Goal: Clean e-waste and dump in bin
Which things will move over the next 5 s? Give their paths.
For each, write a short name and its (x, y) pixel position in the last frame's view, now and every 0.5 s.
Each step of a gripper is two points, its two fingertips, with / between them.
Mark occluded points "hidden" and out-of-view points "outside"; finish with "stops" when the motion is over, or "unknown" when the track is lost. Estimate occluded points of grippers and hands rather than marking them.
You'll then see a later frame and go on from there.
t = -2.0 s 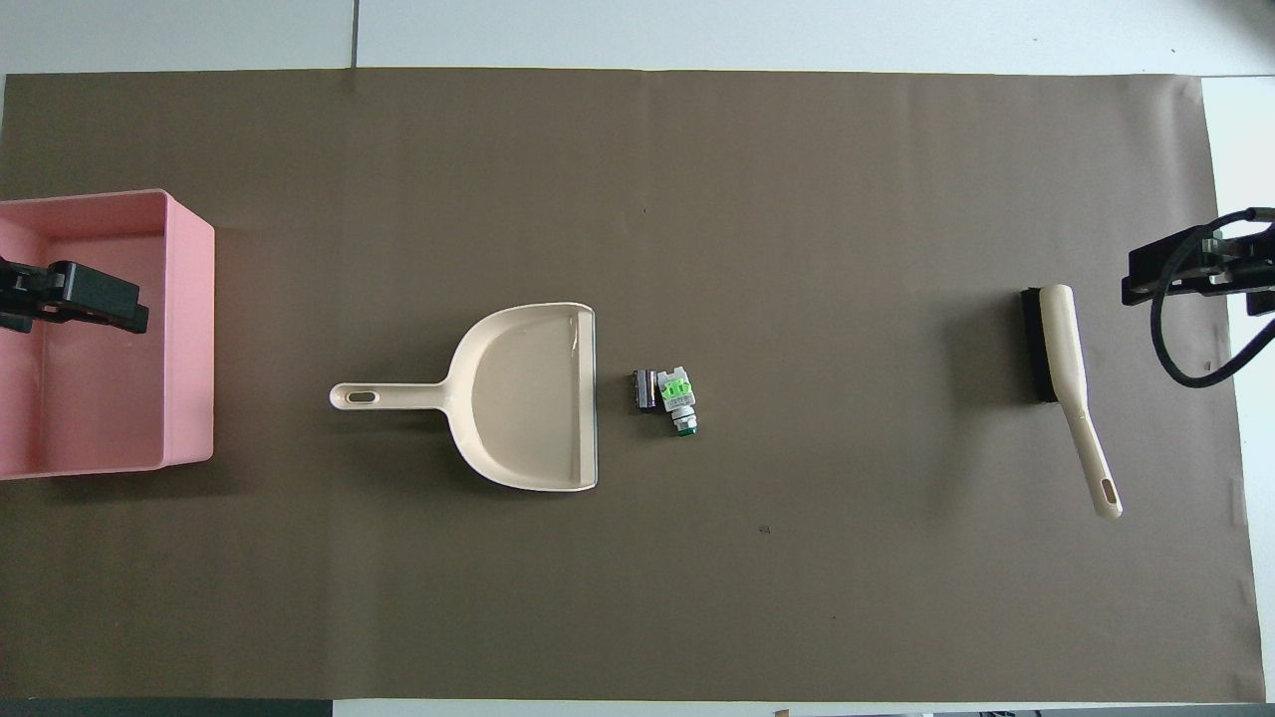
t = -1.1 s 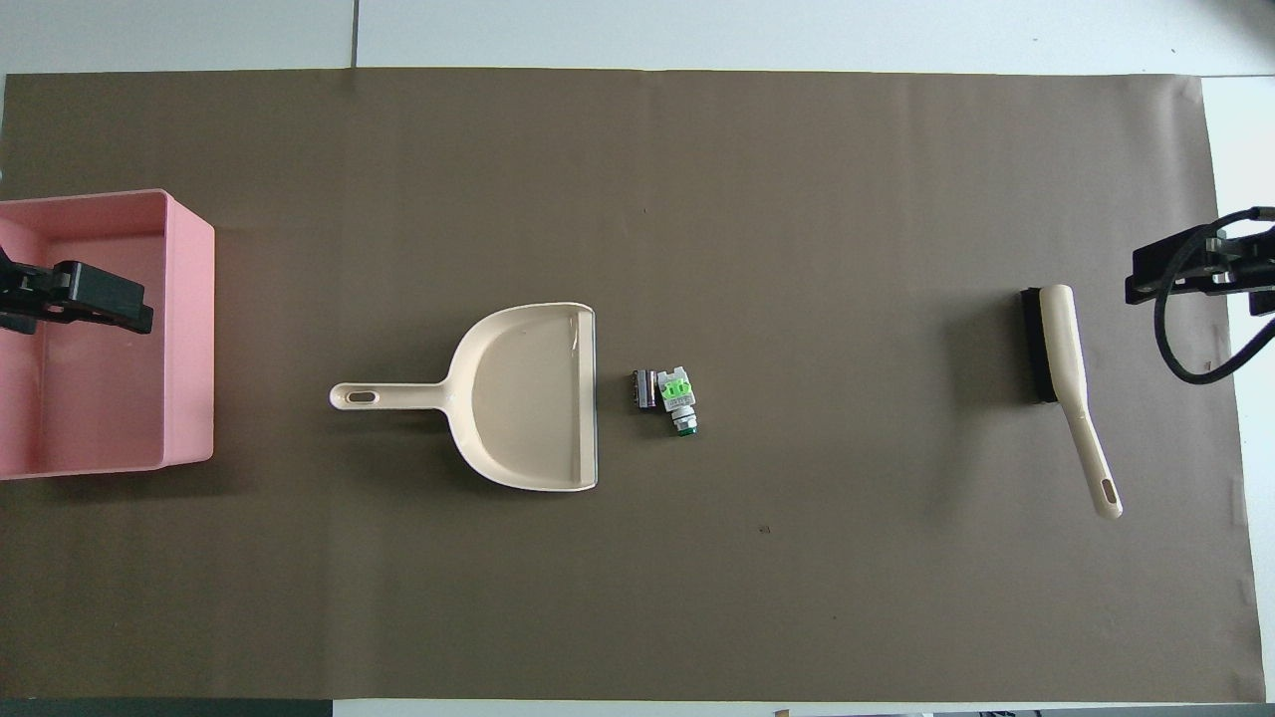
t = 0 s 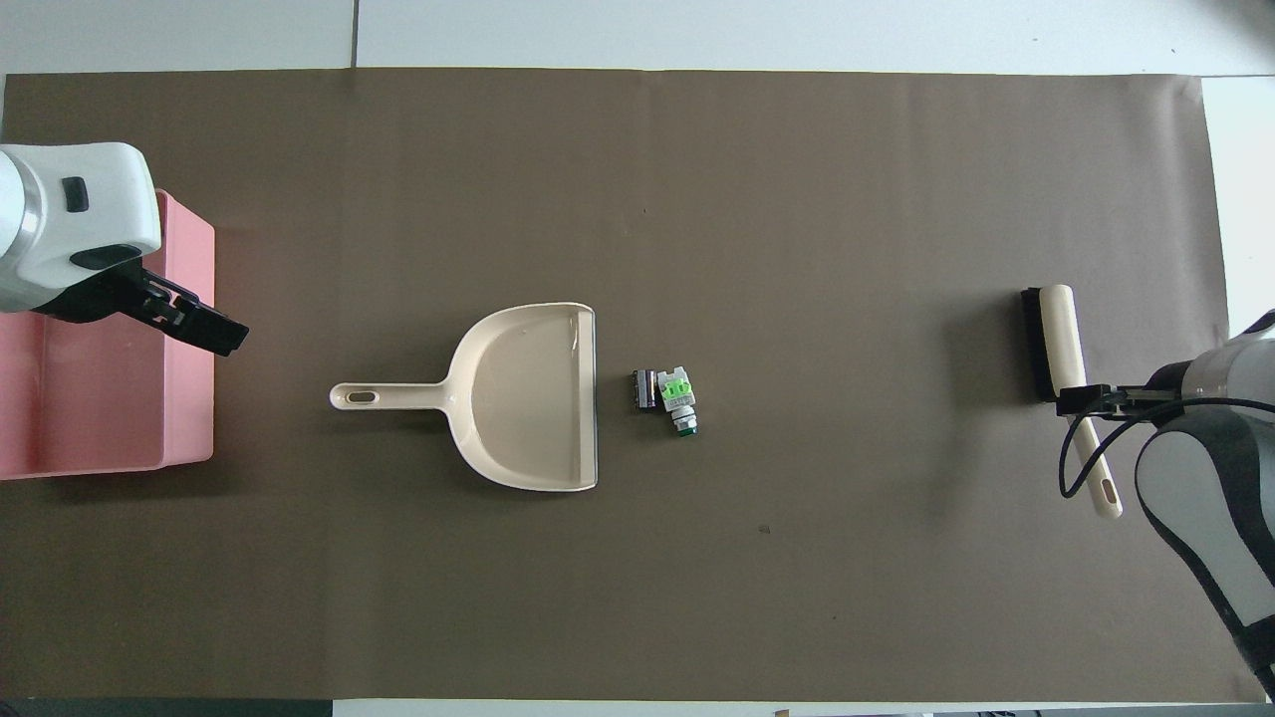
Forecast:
beige hand brush with black bristles: (1066, 380) (1066, 380) (1066, 380) (1066, 380) (1068, 380) (1072, 367) (975, 359) (814, 408) (744, 434) (636, 457) (574, 474)
grey and green push-button switch: (679, 400) (679, 400) (679, 400) (679, 400) (679, 400) (679, 400) (679, 400) (679, 400) (668, 401) (595, 409) hidden
robot's left gripper: (231, 333)/(149, 285) (327, 368)/(286, 299) (374, 396)/(355, 328) (407, 421)/(398, 358) (412, 413)/(406, 371) (409, 405)/(406, 378) (388, 398)/(384, 371) (420, 390)/(419, 363) (425, 392)/(425, 365) stops
robot's right gripper: (1141, 410)/(1064, 404) (1126, 427)/(1052, 423) (1122, 428)/(1053, 427) (1110, 434)/(1056, 433) (1089, 437)/(1069, 437) (1098, 424)/(1077, 425) (1003, 411)/(980, 414) (835, 460)/(813, 463) (766, 485)/(746, 486) (658, 501)/(638, 502) (575, 520)/(554, 521)

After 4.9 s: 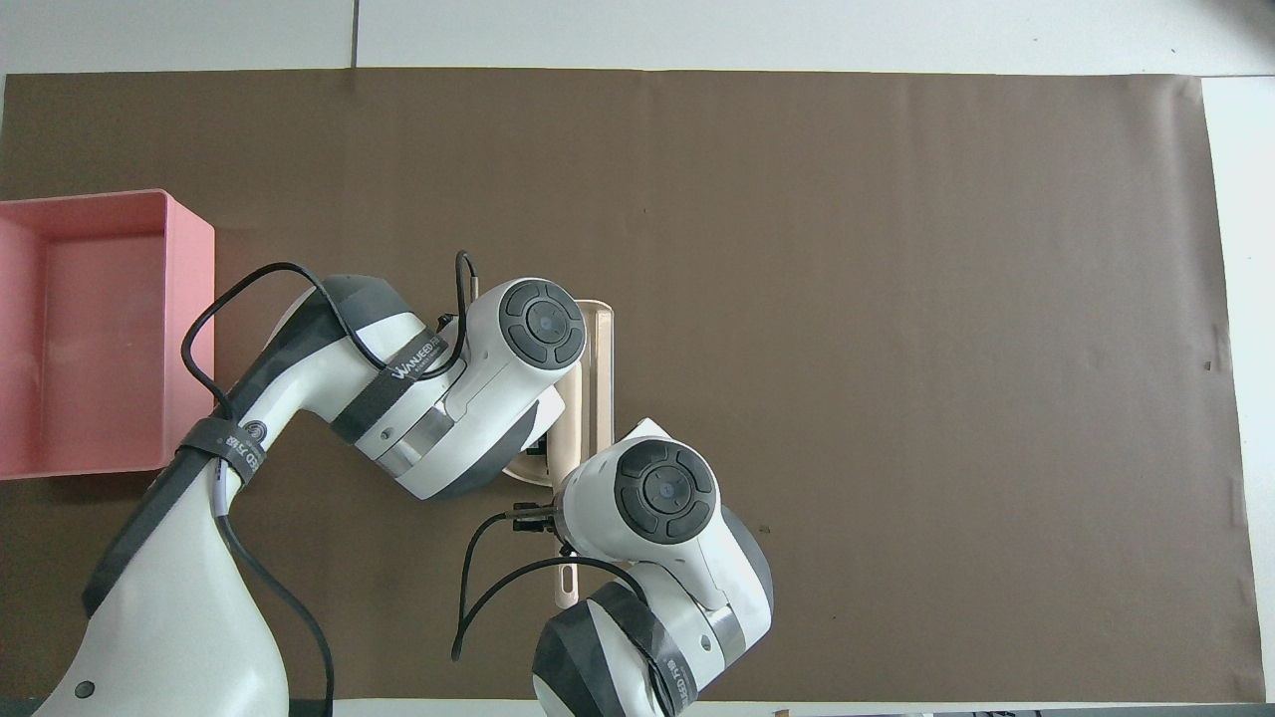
beige dustpan: (524, 392) (529, 390) (503, 378) (483, 376) (460, 366) (420, 350) (380, 348) (287, 344) (158, 328) (48, 311) (12, 320)
beige hand brush with black bristles: (568, 476) (603, 465) (780, 418) (995, 373) (1018, 375) (1026, 376) (1027, 377) (1038, 378) stops
grey and green push-button switch: hidden (539, 424) (511, 406) (493, 402) (474, 392) (436, 378) (399, 376) (313, 374) (187, 360) (73, 345) hidden
dark cylindrical capacitor: hidden hidden (490, 369) (483, 372) (462, 365) (422, 352) (382, 352) (291, 348) (149, 330) (32, 314) hidden
robot's left gripper: (427, 398)/(428, 371) (431, 393)/(433, 367) (406, 377)/(408, 350) (386, 373)/(388, 346) (369, 374)/(370, 348) (314, 358)/(313, 331) (282, 368)/(280, 341) (164, 376)/(162, 347) (33, 374)/(33, 343) outside outside
robot's right gripper: (577, 519)/(557, 520) (616, 519)/(594, 520) (801, 481)/(777, 481) (1027, 435)/(1003, 435) (1061, 435)/(1039, 437) (1057, 434)/(1035, 436) (1056, 435)/(1034, 438) (1068, 434)/(1046, 435) (1067, 430)/(1046, 431) (1087, 429)/(1033, 431) (1150, 348)/(1062, 347)

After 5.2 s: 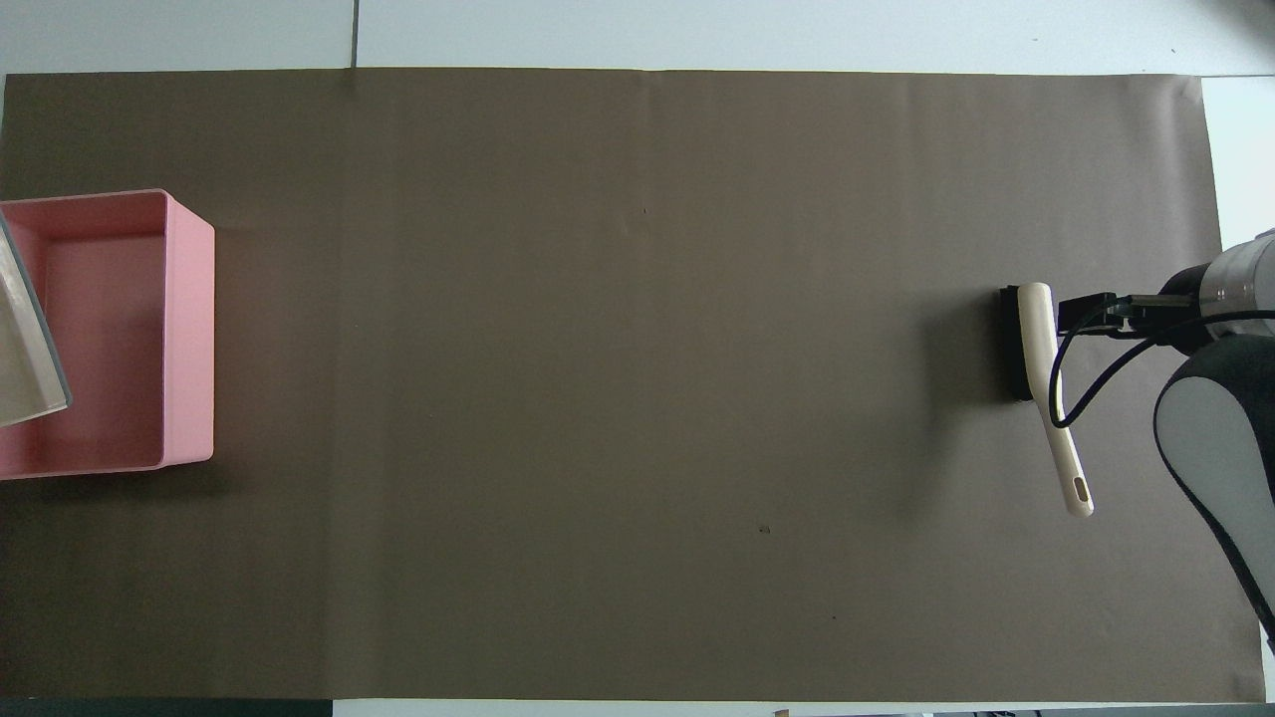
beige dustpan: (10, 329) (14, 319) (16, 335) (9, 314) (2, 267) hidden (24, 305) (153, 319) (352, 349) (427, 377) (449, 383)
grey and green push-button switch: hidden hidden (78, 375) (145, 382) (143, 380) (143, 380) (143, 380) (143, 380) (143, 380) (143, 380) hidden
robot's left gripper: outside outside outside outside outside outside outside outside (237, 324)/(245, 293) (338, 359)/(344, 330) (359, 373)/(363, 345)
robot's right gripper: (1161, 330)/(1067, 323) (1268, 331)/(1152, 312) (1271, 331)/(1151, 314) outside/(1163, 312) outside/(1159, 322) outside/(1165, 324) outside/(1168, 324) outside/(1170, 319) outside/(1169, 318) (1273, 329)/(1151, 313) (1257, 328)/(1137, 325)

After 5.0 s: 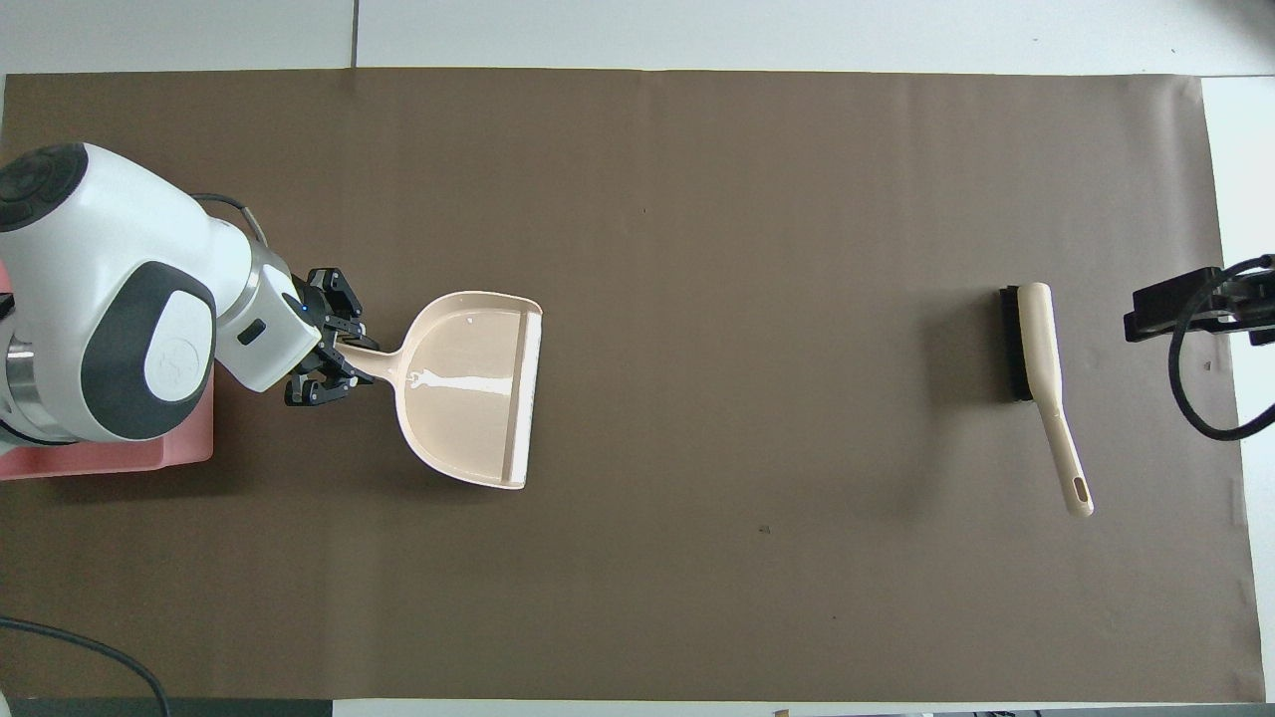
beige dustpan: (448, 382) (462, 390) (475, 406) (486, 412) stops
robot's left gripper: (359, 372)/(363, 345) (369, 385)/(373, 358) (383, 398)/(388, 373) (388, 411)/(391, 384) (393, 432)/(370, 370) (374, 403)/(305, 371) (243, 347)/(157, 342) (96, 327)/outside (82, 306)/outside (88, 325)/outside (54, 334)/outside

